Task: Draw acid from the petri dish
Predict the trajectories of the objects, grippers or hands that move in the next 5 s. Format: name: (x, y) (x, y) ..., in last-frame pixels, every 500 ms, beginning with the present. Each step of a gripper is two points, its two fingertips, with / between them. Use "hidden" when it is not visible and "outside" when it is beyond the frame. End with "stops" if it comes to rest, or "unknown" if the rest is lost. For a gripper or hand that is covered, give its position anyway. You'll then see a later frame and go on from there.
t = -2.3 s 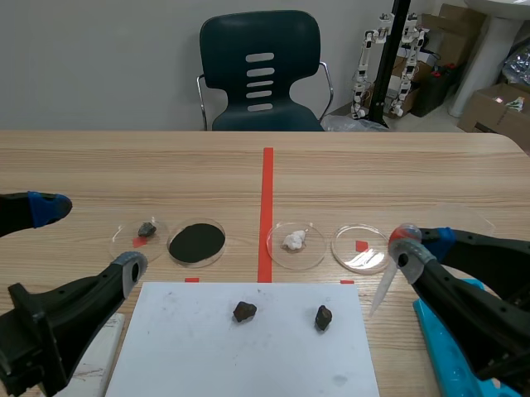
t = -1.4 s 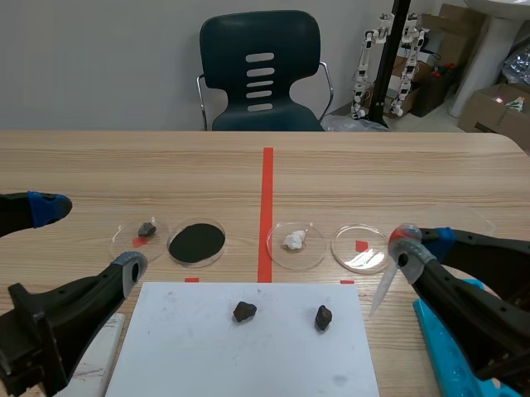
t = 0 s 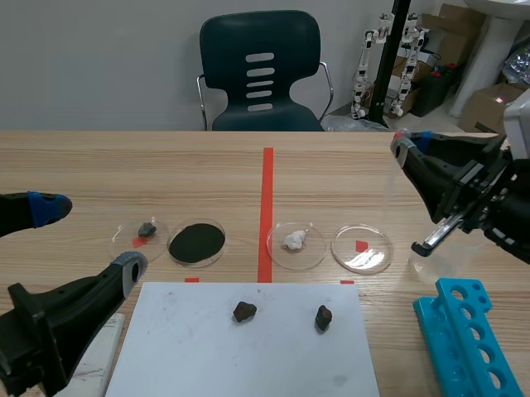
clear plastic pipette with red-marked bulb: (394, 165) (386, 177) (379, 189) (371, 201) (368, 209) stops
right gripper: (402, 137)/(395, 142) (395, 149)/(388, 154) (387, 162)/(380, 165) (379, 174)/(373, 177) (376, 179)/(370, 184) (379, 179)/(373, 183) stops

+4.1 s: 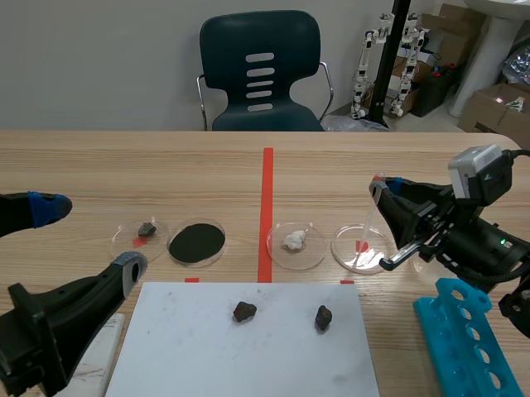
clear plastic pipette with red-marked bulb: (370, 210) (370, 210) (370, 209) (370, 209) (370, 209) (371, 208) (371, 185) (388, 195) (418, 238) (436, 262) (435, 261)
right gripper: (380, 181)/(372, 185) (381, 181)/(371, 186) (381, 181)/(371, 186) (382, 181)/(371, 186) (382, 181)/(371, 186) (383, 180)/(372, 185) (384, 160)/(372, 166) (405, 171)/(389, 179) (439, 212)/(420, 222) (460, 236)/(438, 247) (462, 235)/(437, 245)

